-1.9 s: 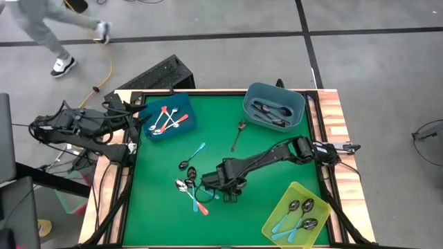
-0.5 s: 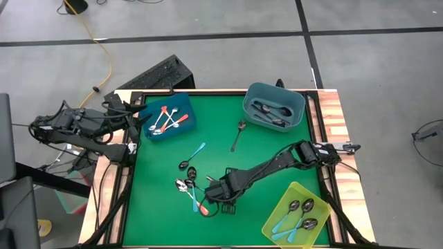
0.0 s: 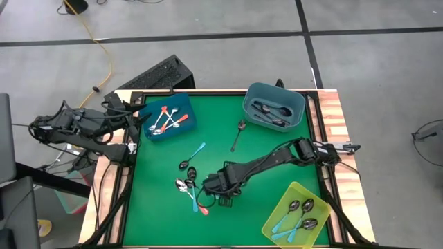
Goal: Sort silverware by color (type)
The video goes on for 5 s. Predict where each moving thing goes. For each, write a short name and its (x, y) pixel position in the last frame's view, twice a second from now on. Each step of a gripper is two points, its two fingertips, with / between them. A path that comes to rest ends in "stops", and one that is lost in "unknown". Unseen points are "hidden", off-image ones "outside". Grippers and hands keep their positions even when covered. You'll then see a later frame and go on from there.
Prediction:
robot's right gripper: (225, 191)/(226, 184) (228, 189)/(228, 186) (228, 187)/(228, 187) (225, 184)/(225, 183) (223, 195)/(225, 189) (228, 193)/(229, 188) (228, 190)/(228, 190) (221, 191)/(221, 191) (214, 177)/(214, 177) (212, 178)/(214, 173) (231, 190)/(231, 183)

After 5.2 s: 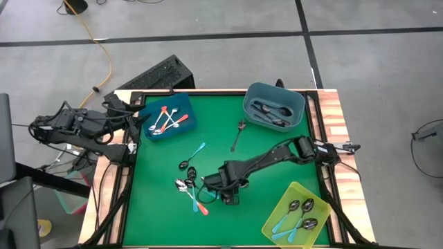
black spoon: (232, 184) (232, 184) (230, 172) (242, 138) (265, 116) (266, 115) (267, 114) (267, 114) (267, 114) (267, 114) hidden
robot's left gripper: (147, 107)/(152, 114) (147, 106)/(152, 113) (146, 105)/(151, 111) (146, 105)/(151, 111) (144, 103)/(150, 109) (142, 99)/(149, 105) (144, 99)/(151, 105) (144, 100)/(151, 105) (145, 101)/(152, 106) (160, 124)/(163, 131) (170, 148)/(169, 157)
robot's right gripper: (231, 190)/(231, 184) (230, 185)/(230, 184) (228, 172)/(228, 172) (239, 136)/(239, 136) (268, 113)/(268, 113) (272, 108)/(272, 108) (268, 111)/(268, 110) (266, 112)/(268, 110) (256, 103)/(258, 101) (249, 99)/(251, 96) (251, 144)/(252, 141)

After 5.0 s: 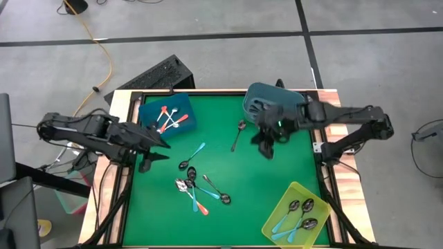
robot's left gripper: (170, 148)/(169, 157) (170, 151)/(170, 159) (183, 161)/(184, 169) (198, 183)/(196, 192) (198, 190)/(192, 197) (198, 191)/(192, 197) (196, 192)/(193, 194) (195, 194)/(194, 194) (197, 191)/(194, 195) (198, 191)/(198, 192) (200, 188)/(200, 188)
robot's right gripper: (251, 144)/(252, 141) (255, 177)/(257, 173) (256, 182)/(257, 178) (258, 186)/(259, 182) (260, 189)/(260, 185) (259, 188)/(260, 184) stops

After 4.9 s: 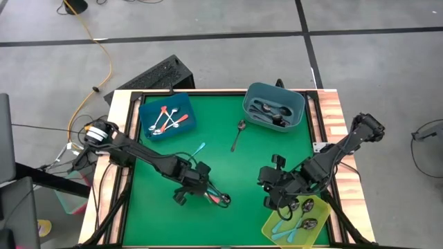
blue-handled spoon: (201, 184) (200, 186) (201, 187) (202, 187) (203, 186) (204, 177) (203, 169) (202, 165) (202, 161) (203, 161) (207, 162)
robot's left gripper: (199, 189)/(199, 189) (202, 185)/(201, 188) (203, 186)/(200, 189) (205, 187)/(202, 189) (203, 189)/(203, 189) (208, 183)/(208, 183) (224, 161)/(224, 161) (227, 146)/(227, 146) (209, 156)/(209, 156) (202, 162)/(202, 162) (204, 162)/(204, 162)
robot's right gripper: (258, 185)/(259, 181) (257, 187)/(258, 183) (257, 187)/(258, 183) (258, 188)/(259, 184) (257, 188)/(259, 184) (257, 188)/(258, 184) (255, 185)/(256, 181) (241, 175)/(242, 171) (227, 157)/(227, 153) (226, 162)/(221, 150) (220, 169)/(213, 157)

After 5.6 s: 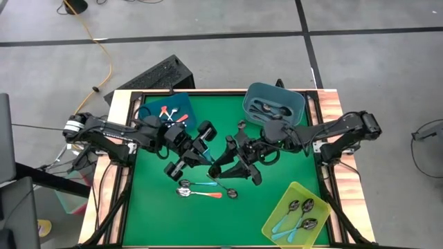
blue-handled spoon: (210, 163) (212, 164) (219, 158) (228, 146) (232, 136) (230, 133) (230, 132) (230, 134) (232, 136) (237, 140) (257, 174)
robot's left gripper: (212, 163)/(212, 163) (210, 168)/(210, 168) (220, 159)/(220, 159) (232, 144)/(232, 144) (234, 139)/(234, 139) (231, 132)/(231, 132) (231, 133)/(231, 133) (232, 134)/(232, 134) (232, 136)/(232, 136) (229, 139)/(229, 145) (221, 141)/(221, 147)
robot's right gripper: (220, 176)/(214, 166) (220, 175)/(217, 170) (228, 154)/(228, 154) (247, 134)/(246, 132) (233, 136)/(233, 123) (239, 136)/(239, 122) (231, 138)/(231, 124) (227, 136)/(227, 128) (227, 132)/(227, 131) (233, 138)/(233, 137) (267, 182)/(267, 181)

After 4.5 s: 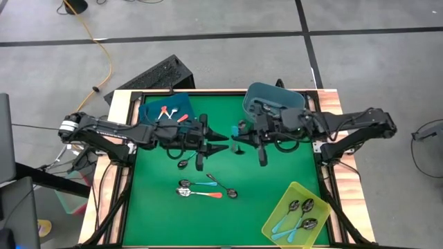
blue-handled spoon: (237, 140) (257, 174) (278, 208) (287, 230) hidden hidden hidden (291, 223) stops
robot's left gripper: (229, 139)/(229, 145) (221, 141)/(221, 147) (220, 137)/(221, 143) (219, 137)/(220, 144) (219, 138)/(220, 144) (219, 138)/(220, 144) (218, 140)/(219, 146) (205, 154)/(205, 159) (194, 159)/(195, 164) (195, 178)/(194, 184) (198, 187)/(196, 193)
robot's right gripper: (233, 138)/(233, 137) (267, 182)/(267, 181) (287, 218)/(287, 218) (289, 229)/(289, 229) (291, 232)/(290, 231) (288, 230)/(287, 227) (289, 232)/(286, 224) (296, 219)/(293, 211) (284, 192)/(284, 184) (280, 186)/(280, 178) (279, 185)/(280, 177)

